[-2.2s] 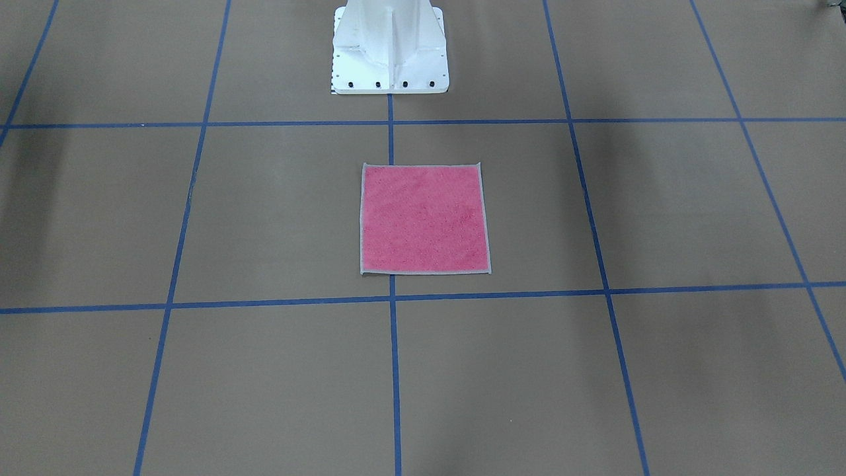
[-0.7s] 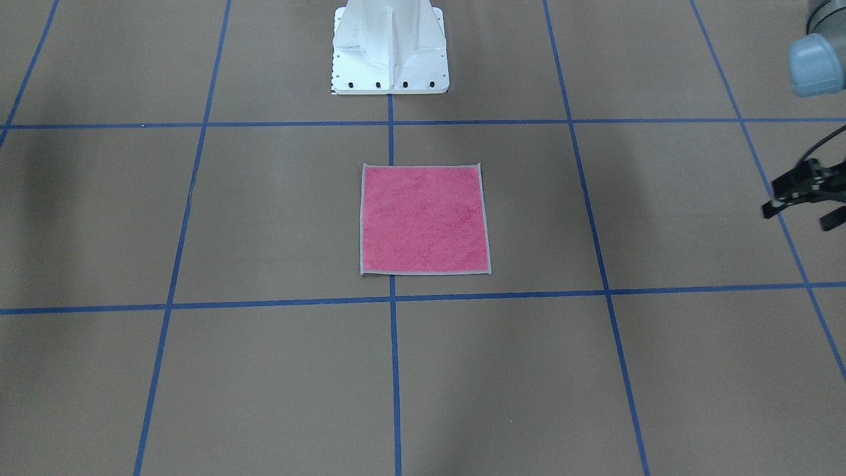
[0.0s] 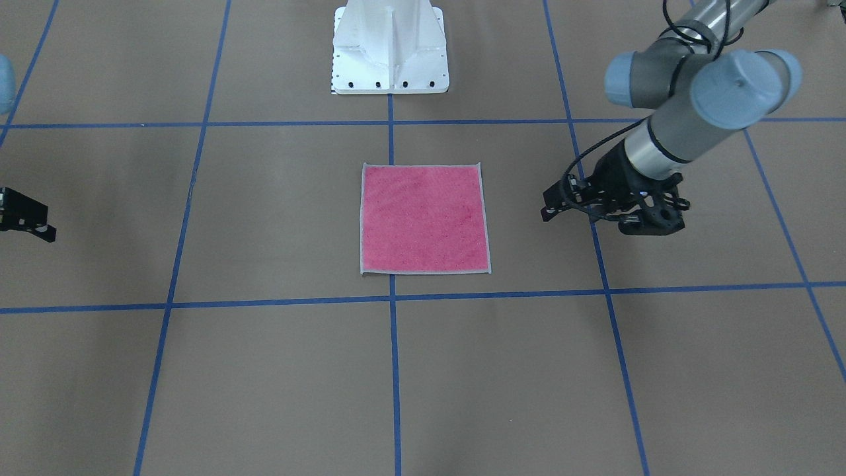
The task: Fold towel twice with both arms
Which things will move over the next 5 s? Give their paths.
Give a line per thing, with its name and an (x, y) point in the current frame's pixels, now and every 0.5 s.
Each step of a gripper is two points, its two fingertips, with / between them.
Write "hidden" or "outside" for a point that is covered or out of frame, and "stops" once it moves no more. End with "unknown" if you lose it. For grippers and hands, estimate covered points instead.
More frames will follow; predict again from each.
robot's left gripper: (588, 219)/(545, 217) (513, 202)/(476, 207) (499, 188)/(465, 194) (490, 176)/(456, 181) (483, 175)/(456, 178) (481, 176)/(459, 179) (479, 174)/(459, 177) (474, 174)/(463, 175) (470, 175)/(469, 175) (465, 172)/(465, 172) (463, 171)/(462, 171)
robot's right gripper: (54, 237)/outside (189, 228)/(143, 236) (265, 215)/(222, 219) (284, 205)/(241, 209) (286, 203)/(244, 207) (286, 203)/(244, 207) (288, 199)/(245, 204) (288, 198)/(245, 204) (291, 196)/(248, 202) (305, 188)/(263, 194) (339, 179)/(298, 183)

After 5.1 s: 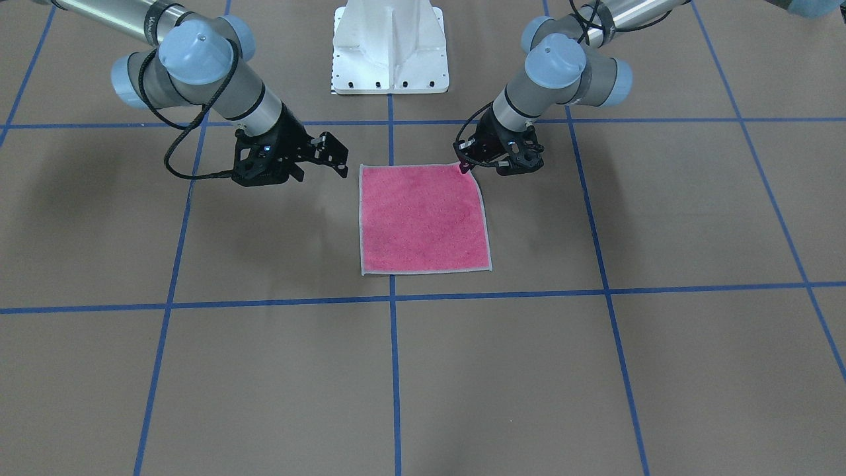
pink and grey towel: (424, 219) (424, 219) (424, 219) (424, 219) (424, 219) (424, 219) (424, 220) (424, 221) (424, 224) (424, 231) (425, 237)
robot's left gripper: (463, 171)/(462, 171) (460, 170)/(459, 170) (458, 170)/(457, 170) (458, 169)/(457, 169) (459, 169)/(458, 169) (459, 169)/(459, 170) (458, 169)/(458, 169) (461, 173)/(460, 173) (461, 183)/(461, 183) (467, 198)/(466, 198) (467, 214)/(467, 214)
robot's right gripper: (346, 176)/(305, 180) (370, 165)/(332, 169) (378, 171)/(343, 174) (380, 172)/(348, 174) (379, 173)/(352, 175) (375, 174)/(363, 175) (371, 173)/(371, 173) (372, 176)/(372, 176) (374, 188)/(374, 188) (381, 209)/(380, 209) (375, 224)/(375, 224)

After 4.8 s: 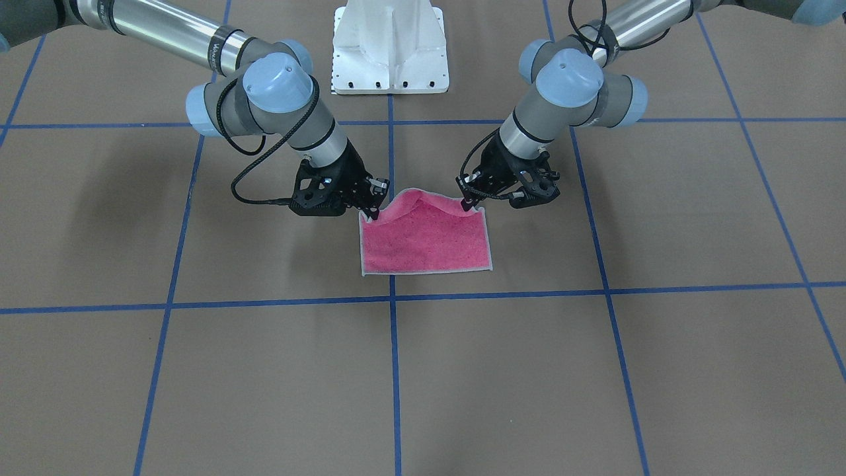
robot's left gripper: (466, 209)/(465, 209) (474, 222)/(473, 222) (479, 227)/(479, 227) (482, 229)/(481, 229) (483, 230)/(483, 230) (481, 229)/(481, 229) (487, 226)/(474, 230) (501, 221)/(467, 231) (490, 224)/(456, 236) (482, 227)/(448, 240) (471, 231)/(437, 244)
robot's right gripper: (376, 219)/(376, 219) (375, 231)/(374, 231) (371, 238)/(371, 238) (363, 249)/(362, 249) (362, 250)/(362, 250) (366, 249)/(366, 249) (376, 250)/(359, 248) (379, 253)/(339, 249) (358, 265)/(315, 261) (339, 273)/(295, 268) (327, 278)/(283, 273)

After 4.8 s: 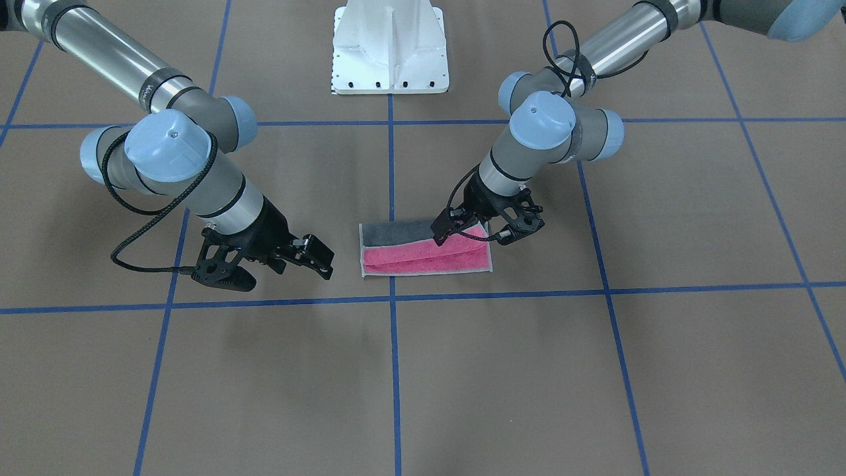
pink and grey towel: (426, 247) (426, 247) (426, 247) (426, 247) (427, 250) (427, 250) (427, 250) (427, 250) (427, 250) (427, 251) (434, 223)
robot's left gripper: (472, 229)/(439, 242) (471, 233)/(437, 246) (461, 243)/(427, 256) (462, 260)/(428, 274) (461, 279)/(426, 295) (482, 294)/(447, 312) (533, 294)/(500, 314) (543, 292)/(510, 311) (544, 293)/(511, 312) (548, 294)/(516, 312) (556, 297)/(523, 316)
robot's right gripper: (329, 277)/(286, 272) (325, 278)/(282, 273) (322, 279)/(279, 274) (321, 280)/(278, 275) (323, 277)/(280, 272) (342, 258)/(301, 250) (375, 241)/(335, 229) (387, 233)/(348, 222) (381, 233)/(358, 226) (367, 235)/(367, 235) (394, 193)/(394, 193)

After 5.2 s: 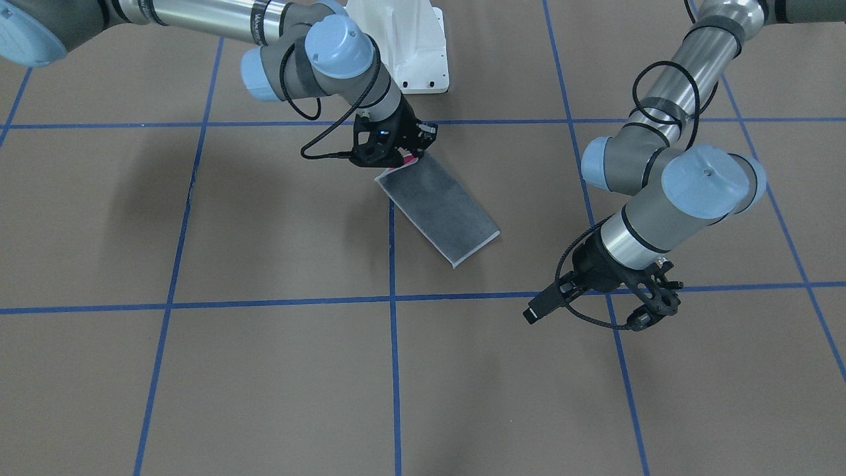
pink and grey towel: (438, 208) (449, 185) (456, 171) stops
robot's left gripper: (561, 298)/(529, 317) (571, 300)/(539, 318) (574, 299)/(542, 317) (585, 281)/(554, 298) (581, 216)/(554, 232) (531, 134)/(505, 148) (491, 109)/(464, 122) (476, 116)/(449, 129) (475, 119)/(450, 131) (470, 122)/(452, 130) (460, 123)/(457, 125)
robot's right gripper: (421, 157)/(420, 157) (464, 121)/(462, 121) (483, 126)/(452, 129) (436, 180)/(391, 179) (353, 229)/(307, 228) (325, 242)/(278, 244) stops

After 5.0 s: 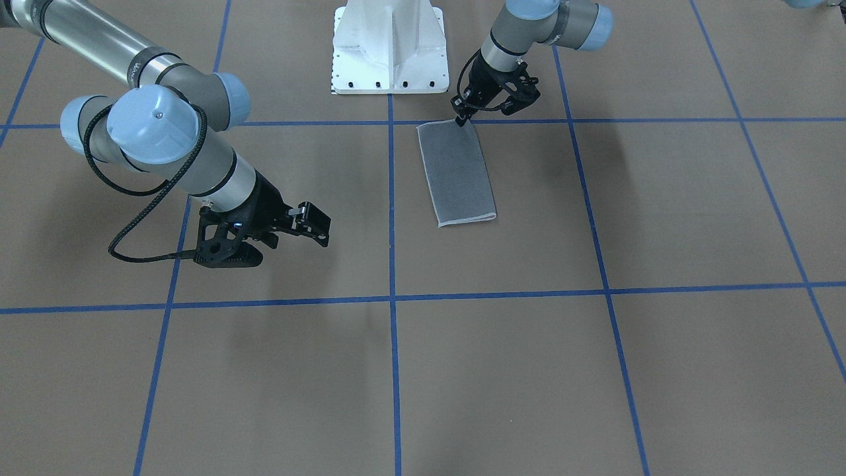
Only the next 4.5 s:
pink and grey towel: (456, 172) (460, 182) (464, 192) (468, 202) stops
robot's left gripper: (461, 123)/(456, 126) (445, 117)/(444, 117) (451, 148)/(451, 148) (476, 202)/(475, 202) (483, 221)/(482, 222) (515, 221)/(496, 242) (573, 237)/(546, 260) (685, 259)/(645, 279) (821, 258)/(764, 268) outside
robot's right gripper: (326, 244)/(279, 246) (326, 244)/(279, 245) (328, 243)/(281, 245) (329, 243)/(282, 245) (331, 242)/(285, 244) (332, 241)/(285, 244) (319, 251)/(271, 252) (230, 280)/(174, 284) (68, 292)/(3, 303) outside

